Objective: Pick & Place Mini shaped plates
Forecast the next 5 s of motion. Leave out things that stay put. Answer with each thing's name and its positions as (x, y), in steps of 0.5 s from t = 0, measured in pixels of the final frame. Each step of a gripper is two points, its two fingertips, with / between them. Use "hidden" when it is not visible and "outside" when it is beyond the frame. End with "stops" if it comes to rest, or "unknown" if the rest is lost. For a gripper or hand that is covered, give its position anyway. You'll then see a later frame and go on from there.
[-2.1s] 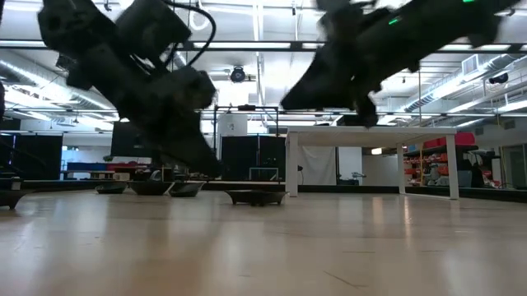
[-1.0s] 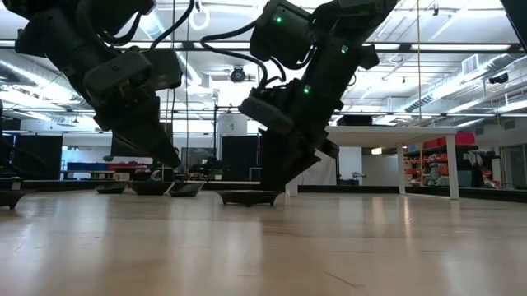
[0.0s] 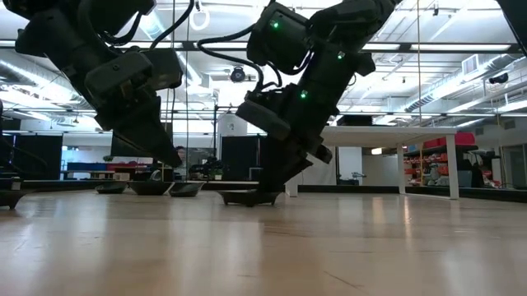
black scalloped mini plate: (249, 197) (296, 81) (345, 85) (352, 105) (354, 115) hidden hidden hidden hidden hidden hidden
robot's left gripper: (179, 165)/(179, 165) (179, 165)/(179, 165) (185, 161)/(185, 161) (186, 160)/(186, 160) (186, 160)/(186, 160) (186, 160)/(186, 160) (187, 158)/(187, 158) (136, 141)/(136, 141) (87, 169)/(93, 172) (110, 174)/(120, 175) (109, 189)/(116, 189)
robot's right gripper: (261, 194)/(262, 194) (306, 72)/(306, 72) (374, 71)/(374, 71) (362, 101)/(363, 102) (364, 112)/(365, 113) (351, 93)/(360, 102) (336, 37)/(339, 49) (356, 1)/(354, 7) (307, 70)/(307, 72) (304, 67)/(304, 69) (304, 68)/(304, 69)

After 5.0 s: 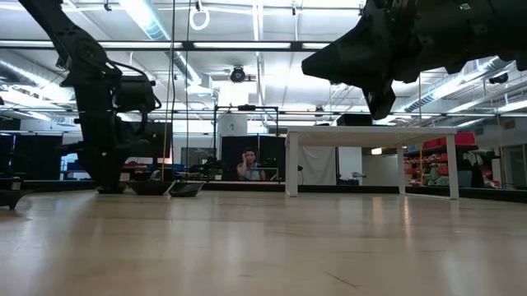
small black mini plate: (110, 188) (149, 148) (187, 108) (258, 101) (320, 103) (320, 110) (319, 117) (318, 122) (318, 122) hidden hidden
robot's left gripper: (109, 189)/(116, 189) (115, 183)/(116, 183) (173, 116)/(174, 116) (291, 89)/(291, 89) (314, 109)/(315, 109) (311, 117)/(312, 116) (313, 123)/(319, 119) (312, 120)/(315, 117) (294, 115)/(296, 114) (304, 121)/(305, 121) (309, 121)/(309, 121)
robot's right gripper: (304, 68)/(304, 69) (304, 68)/(304, 70) (304, 70)/(304, 72) (397, 37)/(397, 38) (407, 46)/(407, 47) (403, 47)/(403, 48) (402, 43)/(402, 44) (402, 42)/(402, 43) (401, 43)/(400, 44) (389, 47)/(389, 48) (389, 47)/(389, 48)

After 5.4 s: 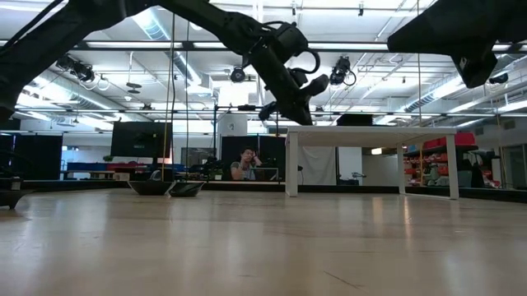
small black mini plate: hidden hidden hidden hidden hidden (321, 126) (316, 125) (311, 125) (309, 125) stops
robot's left gripper: (312, 125)/(312, 124) (281, 109)/(282, 109) (241, 145)/(241, 144) (211, 133)/(211, 132) (210, 128)/(210, 128) stops
robot's right gripper: (389, 45)/(389, 46) (384, 48)/(384, 49) (301, 53)/(301, 54) (331, 100)/(331, 100) (341, 132)/(341, 132) (328, 132)/(328, 132) (317, 131)/(317, 131) (319, 114)/(319, 114) (314, 122)/(314, 122) (313, 129)/(313, 129) (308, 121)/(308, 121)

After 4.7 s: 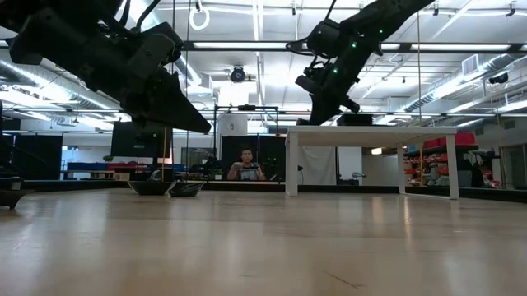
robot's left gripper: (210, 129)/(210, 128) (210, 129)/(210, 128) (210, 129)/(210, 128) (210, 129)/(210, 128) (210, 129)/(210, 128) (209, 129)/(210, 128) (209, 129)/(210, 128) (209, 129)/(210, 128) (209, 129)/(210, 128) (199, 133)/(200, 133) (128, 154)/(129, 154)
robot's right gripper: (310, 128)/(310, 128) (296, 110)/(296, 110) (292, 120)/(292, 120) (293, 120)/(293, 120) (293, 121)/(293, 121) (297, 124)/(297, 124) (302, 109)/(303, 109) (309, 125)/(309, 125) (298, 118)/(299, 118) (270, 53)/(270, 53) (355, 45)/(355, 46)

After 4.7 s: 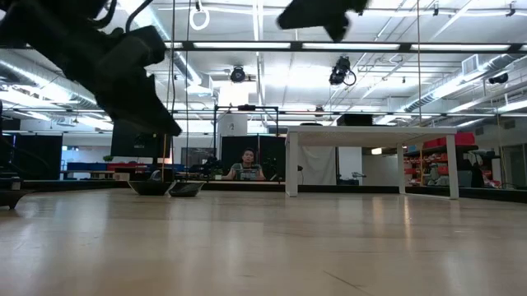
wide dark mini dish: (150, 187) (150, 187) (161, 187) (169, 187) (169, 187) (169, 187) (161, 184) (182, 160) (235, 159) (293, 166) (339, 172)
robot's left gripper: (176, 134)/(177, 133) (105, 164)/(110, 165) (135, 182)/(147, 178) (143, 177)/(153, 173) (146, 178)/(153, 174) (145, 181)/(153, 177) (148, 190)/(154, 187) (176, 161)/(176, 161) (232, 145)/(232, 144) (321, 178)/(322, 177) (330, 165)/(331, 164)
robot's right gripper: (280, 29)/(280, 29) (350, 63)/(350, 64) (328, 81)/(328, 81) (328, 81)/(328, 81) (328, 81)/(328, 82) (327, 82)/(327, 83) (326, 82)/(327, 83) (326, 82)/(327, 83) (319, 71)/(320, 71) (365, 119)/(365, 120) (374, 152)/(376, 154)

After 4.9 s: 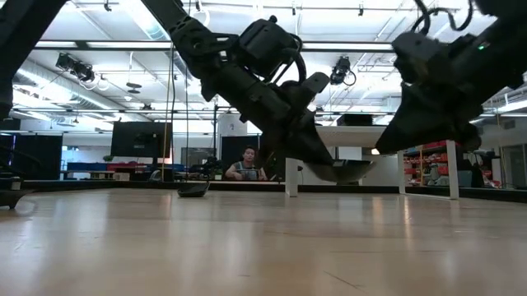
wide dark mini dish: (340, 171) (337, 177) (342, 173) (353, 162) (364, 131) (372, 77) (379, 104) (379, 122) (381, 125) stops
robot's left gripper: (332, 164)/(333, 163) (327, 170)/(328, 169) (328, 170)/(329, 169) (325, 154)/(333, 143) (269, 155)/(279, 146) (280, 157)/(287, 141) (280, 158)/(287, 142) (279, 159)/(286, 144) (278, 160)/(286, 146) (174, 144)/(185, 145) (182, 184)/(195, 181)
robot's right gripper: (376, 149)/(377, 150) (362, 167)/(371, 173) (349, 172)/(354, 176) (356, 179)/(356, 179) (377, 126)/(377, 126) (400, 61)/(400, 61) (388, 104)/(388, 104) (383, 114)/(387, 115) (353, 66)/(360, 73) (346, 18)/(343, 33) (346, 60)/(343, 73)

